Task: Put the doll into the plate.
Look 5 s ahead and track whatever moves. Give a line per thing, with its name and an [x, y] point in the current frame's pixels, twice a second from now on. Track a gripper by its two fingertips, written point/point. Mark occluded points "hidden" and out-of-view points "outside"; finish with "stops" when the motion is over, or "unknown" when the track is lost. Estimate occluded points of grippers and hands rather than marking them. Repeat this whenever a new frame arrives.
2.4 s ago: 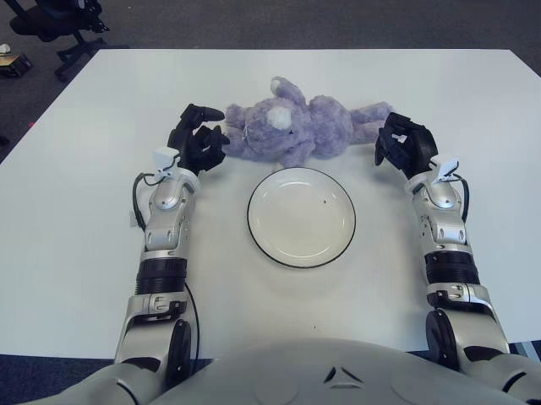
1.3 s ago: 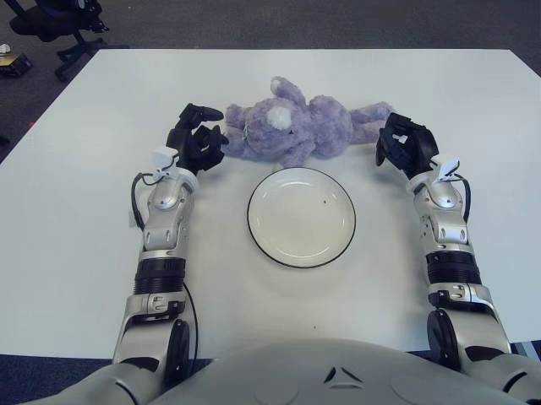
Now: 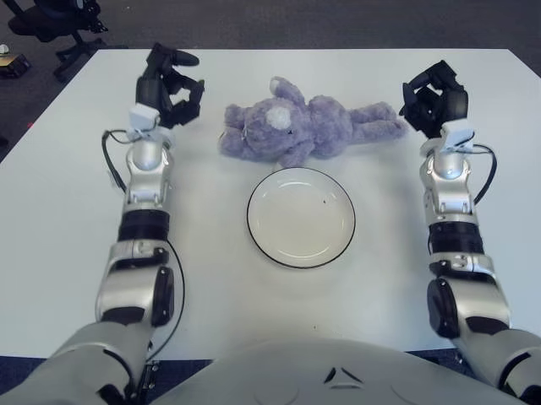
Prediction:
left gripper: [203, 82]/[199, 62] [183, 25]/[178, 5] outside outside outside [247, 51]/[254, 32] [262, 62]/[268, 40] [274, 76]/[280, 52] [278, 87]/[284, 66] [279, 98]/[284, 83] [278, 105]/[282, 94]
right gripper: [400, 114]/[407, 86] [416, 75]/[421, 46] [415, 47]/[409, 20] [411, 26]/[397, 2] [382, 36]/[380, 15] [362, 54]/[362, 32] [356, 73]/[347, 41] [351, 78]/[339, 40] [345, 88]/[334, 53] [344, 95]/[332, 62] [349, 100]/[334, 69]

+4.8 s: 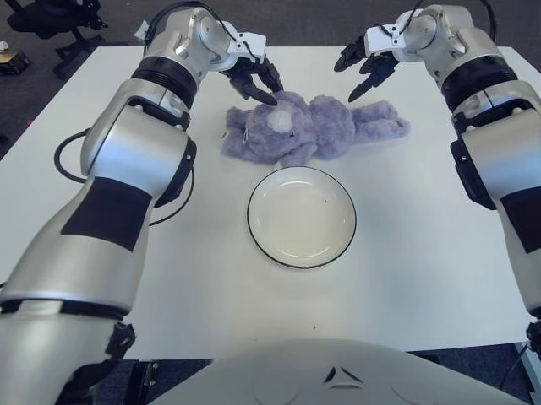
left gripper: [277, 104]/[281, 91] [283, 100]/[287, 97] [289, 93]/[294, 100] [289, 89]/[293, 100] [285, 89]/[287, 97] [282, 91]/[283, 96] [280, 92]/[280, 95] [279, 91]/[280, 94] [279, 92]/[279, 95] stops
right gripper: [349, 101]/[335, 70] [350, 101]/[335, 72] [350, 103]/[336, 74] [350, 104]/[337, 75] [350, 110]/[339, 81] [348, 123]/[336, 91] [345, 134]/[334, 100] [344, 138]/[331, 102] [342, 141]/[329, 105] [337, 140]/[328, 104] [329, 136]/[330, 100]

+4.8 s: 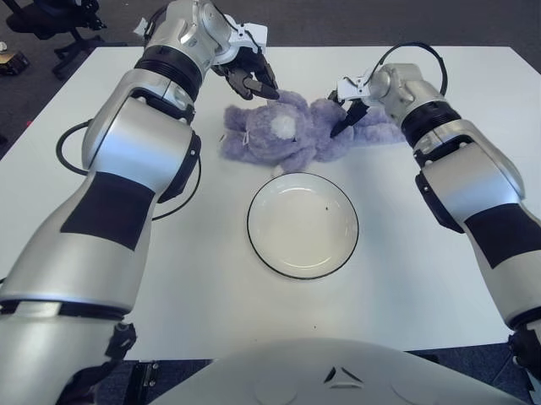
purple plush rabbit: [305, 131] [304, 128] [305, 122] [306, 121] [307, 119] [310, 112] [315, 94] [322, 92] [327, 94] [329, 94] [327, 86]
left gripper: [279, 96]/[277, 92] [279, 96]/[277, 92] [280, 94]/[278, 88] [281, 88]/[279, 81] [284, 62]/[281, 45] [272, 22]/[264, 1] [244, 0]/[230, 0] [243, 0]/[226, 0] [255, 0]/[238, 0] [267, 16]/[252, 8] [255, 4]/[239, 2]
right gripper: [330, 137]/[328, 101] [328, 135]/[332, 97] [329, 129]/[334, 92] [333, 128]/[338, 87] [334, 129]/[339, 85] [337, 124]/[345, 77] [347, 108]/[362, 60] [356, 104]/[366, 60] [361, 107]/[360, 66] [362, 107]/[359, 67] [362, 104]/[363, 62]

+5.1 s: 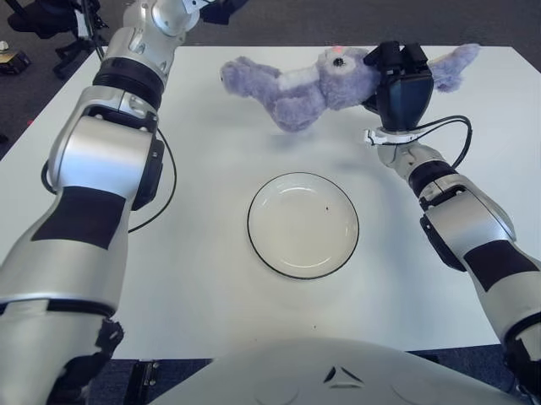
purple plush rabbit: [326, 84] [322, 70] [322, 78] [322, 89] [322, 113] [317, 129] [312, 142] [307, 154] [303, 168] [305, 184] [307, 199]
left gripper: [251, 0]/[235, 0] [226, 4]/[211, 0] [217, 16]/[208, 8] [209, 27]/[205, 16] [208, 34]/[204, 24] [209, 36]/[205, 25] [213, 41]/[209, 31] [218, 46]/[214, 36] [222, 50]/[217, 40] [223, 52]/[219, 42] [225, 54]/[220, 44]
right gripper: [362, 103]/[364, 61] [362, 95]/[373, 49] [365, 103]/[377, 56] [369, 113]/[380, 66] [373, 130]/[381, 85] [376, 142]/[378, 97] [379, 148]/[377, 104] [383, 154]/[376, 110] [386, 160]/[375, 118] [387, 168]/[373, 129] [389, 176]/[371, 140]

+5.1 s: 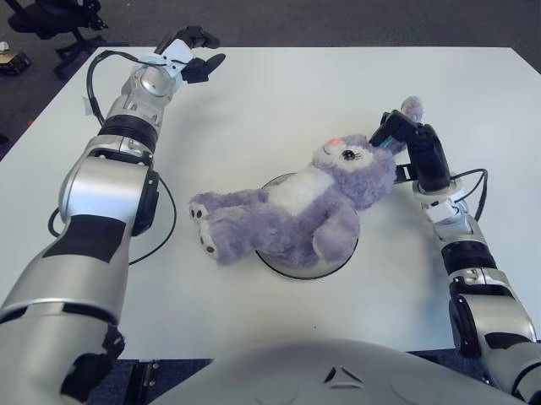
left gripper: [225, 55]/[220, 44] [225, 56]/[220, 44] [227, 57]/[221, 45] [228, 58]/[222, 45] [229, 59]/[223, 46] [230, 59]/[224, 47] [232, 61]/[226, 48] [236, 63]/[229, 50] [239, 65]/[233, 51] [240, 59]/[235, 46] [230, 43]/[226, 28]
right gripper: [389, 177]/[370, 143] [384, 188]/[365, 153] [380, 191]/[360, 156] [371, 194]/[350, 149] [369, 195]/[344, 141] [370, 194]/[345, 129] [374, 184]/[358, 108] [392, 157]/[382, 82] [411, 131]/[407, 56] [448, 92]/[431, 32] [443, 80]/[425, 37]

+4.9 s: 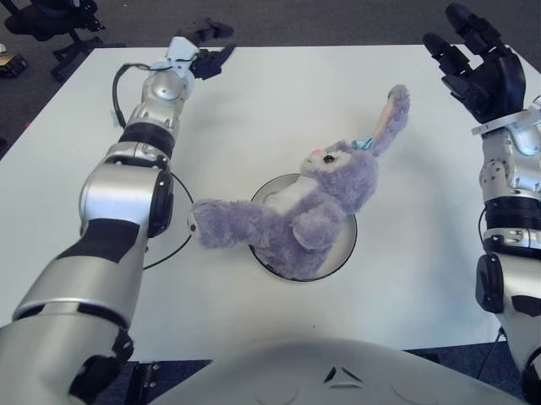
left gripper: [235, 45]/[233, 32] [209, 37]/[198, 9] [190, 48]/[169, 23] [179, 69]/[154, 49] [183, 91]/[159, 70] [189, 113]/[167, 89] [206, 128]/[184, 102] [215, 138]/[198, 109] [217, 142]/[201, 112] [219, 146]/[205, 115] [219, 147]/[205, 116]
right gripper: [442, 79]/[424, 37] [449, 84]/[429, 38] [447, 61]/[426, 53] [410, 76]/[423, 61] [406, 94]/[421, 70] [413, 110]/[420, 80] [407, 121]/[423, 85] [395, 138]/[412, 100] [397, 141]/[414, 103] [400, 145]/[416, 106] [396, 148]/[408, 111]

